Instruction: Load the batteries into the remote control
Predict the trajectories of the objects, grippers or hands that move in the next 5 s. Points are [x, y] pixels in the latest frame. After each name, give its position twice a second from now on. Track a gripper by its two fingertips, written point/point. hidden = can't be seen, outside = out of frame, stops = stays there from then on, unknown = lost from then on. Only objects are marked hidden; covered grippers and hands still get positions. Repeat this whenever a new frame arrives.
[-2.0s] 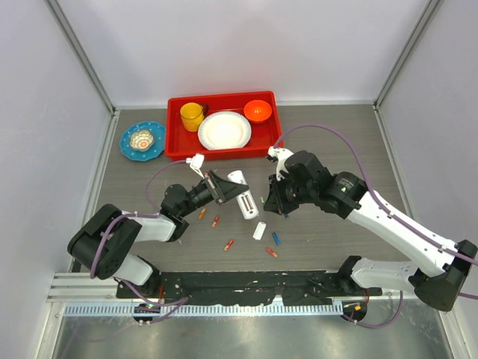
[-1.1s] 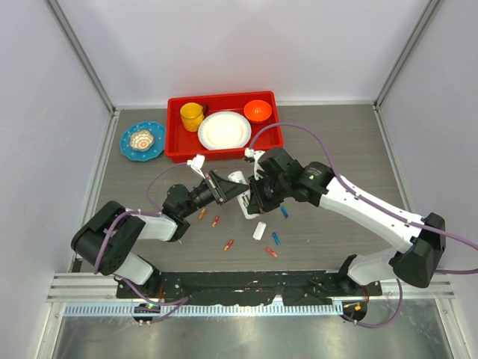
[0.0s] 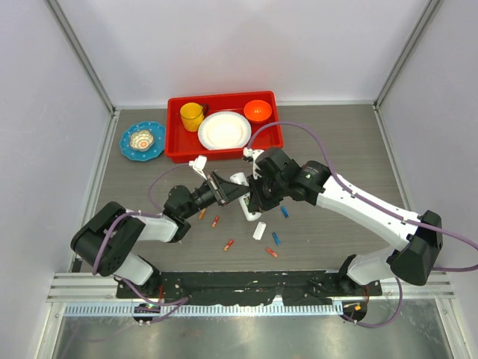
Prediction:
white remote control: [246, 197] [247, 197] [248, 199] [250, 201] [250, 201] [250, 201] [251, 202] [252, 204] [253, 204] [251, 203] [248, 200]
green battery: [249, 203] [250, 204] hidden hidden hidden hidden hidden [253, 213] [254, 213] [252, 212] [249, 208]
robot's left gripper: [250, 189]/[250, 188] [251, 189]/[252, 188] [253, 191]/[254, 190] [255, 193]/[256, 192] [255, 193]/[257, 192] [256, 193]/[257, 192] [256, 193]/[258, 192] [258, 195]/[259, 195] [258, 196]/[260, 195] [256, 194]/[257, 193] [253, 190]/[254, 189]
robot's right gripper: [252, 209]/[253, 209] [252, 209]/[253, 208] [253, 210]/[254, 209] [254, 212]/[255, 211] [253, 212]/[255, 212] [252, 213]/[255, 211] [250, 213]/[255, 211] [249, 212]/[256, 209] [249, 212]/[257, 209] [254, 212]/[262, 208] [258, 199]/[266, 195]

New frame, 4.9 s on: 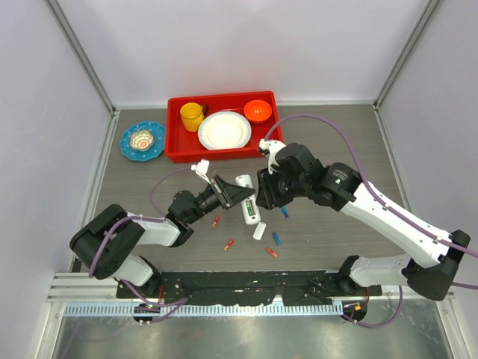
robot's right gripper: [257, 202]/[266, 198] [256, 206]/[272, 198] [258, 204]/[270, 200] [251, 204]/[260, 202] [250, 204]/[257, 202] [249, 204]/[256, 202] [248, 203]/[254, 202] [248, 204]/[256, 203] [253, 214]/[261, 210] stops

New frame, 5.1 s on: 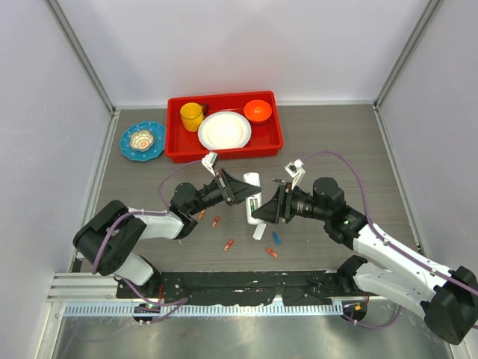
robot's right gripper: [253, 213]/[260, 209] [252, 212]/[259, 209] [252, 211]/[258, 209] [251, 211]/[257, 209] [251, 210]/[255, 208] [251, 210]/[258, 208] [255, 209]/[261, 207] [255, 207]/[260, 205] [253, 206]/[258, 205] [258, 204]/[264, 201] [257, 206]/[263, 204]

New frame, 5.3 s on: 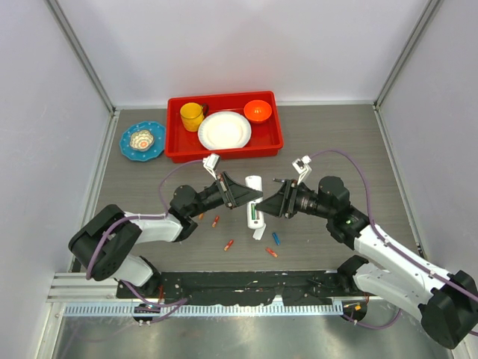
white remote control: [255, 202] [250, 196] [233, 190] [220, 197] [217, 206] [216, 210] [215, 213] [214, 215] stops
green battery: [253, 212] [249, 205] [234, 199] [221, 207] [217, 215] [216, 219] [215, 222] [214, 224] stops
robot's left gripper: [262, 194]/[262, 193] [258, 188]/[258, 188] [238, 179]/[238, 178] [224, 189]/[224, 188] [222, 196]/[222, 195] [220, 200]/[221, 199] [220, 203]/[221, 202] stops
robot's right gripper: [256, 206]/[262, 204] [258, 203]/[267, 200] [281, 194]/[294, 194] [285, 201]/[299, 198] [273, 185]/[291, 184] [275, 190]/[291, 190] [263, 230]/[275, 225] [265, 251]/[274, 245] [271, 254]/[280, 249] [273, 254]/[277, 252] [270, 223]/[273, 222]

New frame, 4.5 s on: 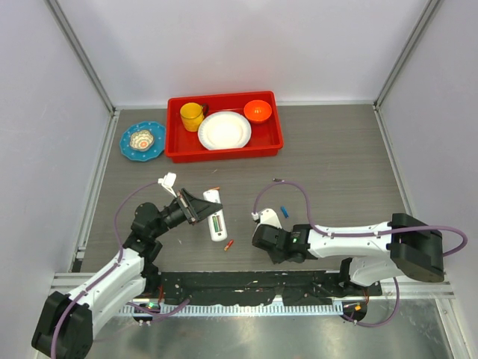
white remote control: [215, 215] [215, 217] [210, 210] [210, 208] [210, 209] [212, 211] [214, 212] [226, 200] [238, 198] [241, 197] [243, 197]
green battery: [215, 224] [215, 226] [212, 221] [212, 219] [212, 219] [214, 221] [215, 221] [229, 209] [239, 206] [242, 205] [244, 204]
red-orange battery: hidden hidden hidden hidden [270, 202] [271, 202] [270, 201] [264, 206] [257, 214] [249, 207] [249, 204]
robot's left gripper: [220, 206]/[221, 204] [220, 207]/[221, 206] [215, 199]/[215, 200] [213, 196]/[213, 197] [214, 197]/[214, 198] [216, 200]/[216, 200] [218, 201]/[218, 201] [231, 190]/[231, 189] [241, 189]/[242, 187] [246, 187]/[246, 185] [248, 188]/[249, 186]
robot's right gripper: [274, 254]/[277, 252] [271, 218]/[274, 217] [273, 199]/[276, 199] [269, 205]/[275, 203] [266, 199]/[273, 197] [269, 200]/[274, 198] [270, 198]/[271, 197] [263, 197]/[264, 196] [255, 205]/[256, 205] [248, 200]/[249, 199] [250, 197]/[251, 196]

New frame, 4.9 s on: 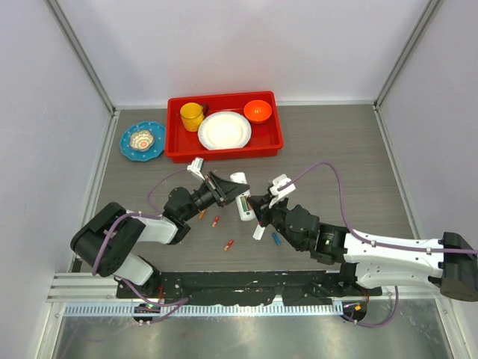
robot's right gripper: [250, 197]/[251, 196] [248, 198]/[249, 198] [246, 201]/[248, 201] [244, 204]/[246, 204] [243, 206]/[244, 205] [241, 207]/[246, 205] [239, 208]/[248, 204] [240, 207]/[252, 202] [242, 206]/[255, 200] [240, 198]/[259, 192] [245, 192]/[260, 193]

